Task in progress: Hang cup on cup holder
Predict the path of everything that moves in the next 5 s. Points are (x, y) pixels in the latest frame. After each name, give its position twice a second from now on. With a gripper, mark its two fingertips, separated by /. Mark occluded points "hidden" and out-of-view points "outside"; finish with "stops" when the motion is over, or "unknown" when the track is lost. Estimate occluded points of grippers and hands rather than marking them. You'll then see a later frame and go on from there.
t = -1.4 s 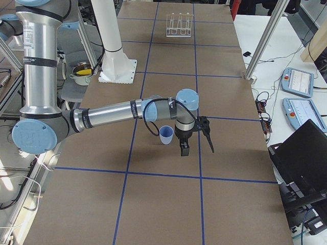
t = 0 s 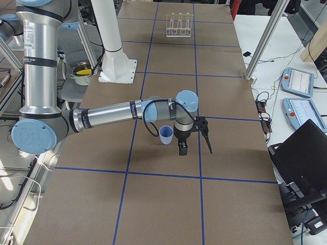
light blue cup: (166, 135) (166, 135) (166, 135) (166, 135) (166, 135) (166, 135) (166, 135) (167, 130) (170, 121) hidden hidden
robot's right gripper: (178, 138)/(181, 154) (178, 137)/(181, 153) (177, 136)/(181, 151) (175, 132)/(180, 147) (171, 129)/(175, 143) (167, 129)/(172, 142) (167, 132)/(171, 145) (168, 136)/(169, 141) (172, 126)/(172, 126) (179, 104)/(179, 104) (182, 76)/(182, 77)

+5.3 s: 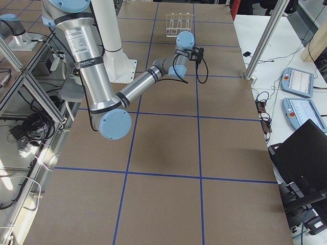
light blue cup: hidden hidden (177, 36) (177, 34) (176, 30) (173, 26) (170, 22) (168, 21) (166, 21) stops
robot's left gripper: (186, 3)/(186, 2) (188, 11)/(187, 10) (185, 18)/(185, 15) (180, 27)/(182, 21) (177, 27)/(181, 18) (173, 25)/(177, 14) (166, 27)/(170, 15) (164, 26)/(169, 13) (163, 26)/(167, 13) stops
robot's right gripper: (182, 61)/(182, 62) (180, 50)/(180, 51) (176, 45)/(176, 45) (174, 40)/(174, 41) (174, 36)/(173, 36) (170, 32)/(170, 33) (166, 29)/(166, 29) (164, 27)/(163, 27) stops

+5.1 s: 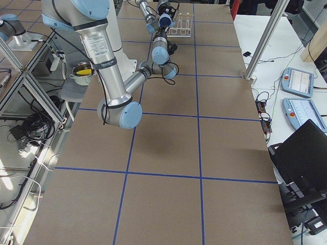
light blue cup: (165, 21) (172, 21) (179, 20) (185, 20) (194, 16) (203, 12) (204, 9) (198, 6) (191, 8) (189, 12) (188, 15)
robot's left gripper: (162, 24)/(166, 14) (161, 24)/(166, 15) (165, 23)/(169, 13) (180, 22)/(183, 13) (192, 22)/(194, 16) (201, 15)/(203, 12) (204, 5)/(205, 5) outside/(196, 3) outside/(190, 4) (189, 5)/(188, 10) (189, 7)/(188, 12)
robot's right gripper: (161, 26)/(161, 27) (164, 23)/(158, 31) (168, 26)/(161, 37) (174, 40)/(172, 54) (189, 61)/(190, 76) (198, 80)/(200, 95) (204, 108)/(208, 123) (207, 121)/(212, 136) (204, 134)/(210, 150) (199, 139)/(205, 155) (198, 140)/(204, 155)

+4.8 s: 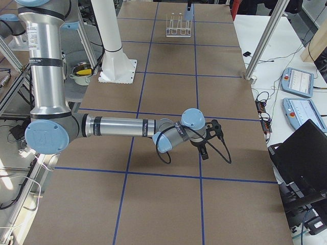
light blue cup: (189, 14) (188, 16) (188, 18) (187, 20) (187, 23) (187, 26) stops
robot's left gripper: (189, 7)/(188, 11) (190, 9)/(189, 13) (189, 11)/(188, 15) (188, 13)/(187, 18) (188, 15)/(187, 20) (188, 15)/(187, 21) (190, 10)/(188, 16) (191, 6)/(189, 12) outside/(191, 5) outside/(189, 4) outside/(188, 4)
robot's right gripper: (198, 140)/(204, 155) (197, 139)/(204, 155) (197, 139)/(203, 155) (197, 139)/(203, 154) (197, 138)/(203, 154) (197, 137)/(203, 152) (196, 136)/(203, 152) (197, 138)/(204, 153) (206, 141)/(213, 157) (210, 145)/(219, 161) (204, 138)/(212, 155)

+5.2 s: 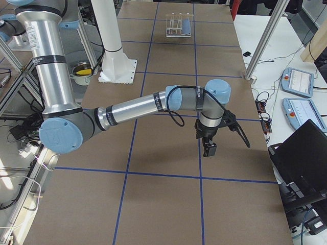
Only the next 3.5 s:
robot's left gripper: outside/(188, 3) outside/(187, 2) outside/(186, 1) outside outside stops
robot's right gripper: (198, 139)/(205, 156) (189, 149)/(194, 167) (187, 148)/(193, 165) (186, 145)/(192, 162) (188, 140)/(194, 157) (185, 146)/(190, 163) (184, 150)/(189, 167) (184, 148)/(189, 165)

